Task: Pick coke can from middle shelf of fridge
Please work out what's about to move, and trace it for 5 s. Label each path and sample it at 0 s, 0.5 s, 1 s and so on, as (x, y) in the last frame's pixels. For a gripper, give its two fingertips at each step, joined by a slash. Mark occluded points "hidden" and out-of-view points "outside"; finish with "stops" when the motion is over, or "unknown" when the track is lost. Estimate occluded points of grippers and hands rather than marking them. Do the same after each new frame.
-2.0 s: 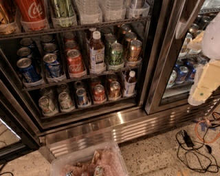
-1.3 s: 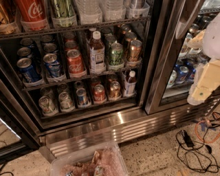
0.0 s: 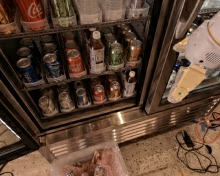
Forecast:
robot gripper: (173, 48)/(170, 101) (164, 48)/(160, 98) (155, 49)/(150, 97) (148, 50)/(143, 97) (146, 51)/(142, 97) (139, 52)/(133, 97) (129, 55)/(125, 99) (122, 61)/(119, 105) (116, 65)/(114, 108) (112, 67)/(110, 111) (107, 69)/(107, 113)

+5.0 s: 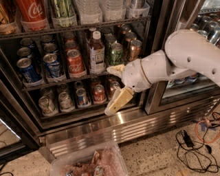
robot gripper: (107, 69)/(107, 113) (100, 73)/(100, 116) (95, 74)/(93, 115) (92, 73)/(88, 115) (90, 73)/(86, 115) (86, 73)/(80, 115) (84, 73)/(75, 115) (85, 72)/(70, 114) (87, 73)/(68, 112) (88, 73)/(68, 111) (94, 73)/(69, 108)

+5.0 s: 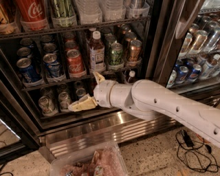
robot gripper: (94, 73)/(69, 108) (97, 70)/(68, 104) (97, 67)/(66, 99) (95, 64)/(63, 95) (91, 63)/(61, 94) (87, 62)/(58, 94) (85, 61)/(55, 93) (84, 60)/(54, 90) (84, 59)/(55, 87) (83, 59)/(55, 84) (84, 59)/(55, 81)

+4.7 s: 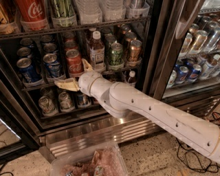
robot gripper: (83, 59)/(55, 83) (85, 59)/(54, 81) (87, 59)/(54, 79) (89, 60)/(56, 76) (84, 61)/(63, 70) (84, 59)/(61, 68) (82, 57)/(62, 66) (81, 57)/(63, 64) stops

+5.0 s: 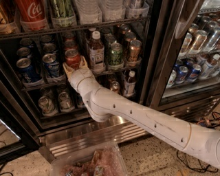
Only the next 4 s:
red coke can: (74, 62) (74, 61) (73, 61) (73, 61) (71, 59) (71, 57) (70, 56) (69, 57) (67, 64)
robot gripper: (81, 56)/(64, 63) (81, 56)/(64, 63) (81, 55)/(64, 63) (80, 54)/(63, 63) (78, 52)/(62, 62) (77, 50)/(61, 61) (77, 49)/(60, 60) (75, 49)/(59, 62) (74, 55)/(58, 70)

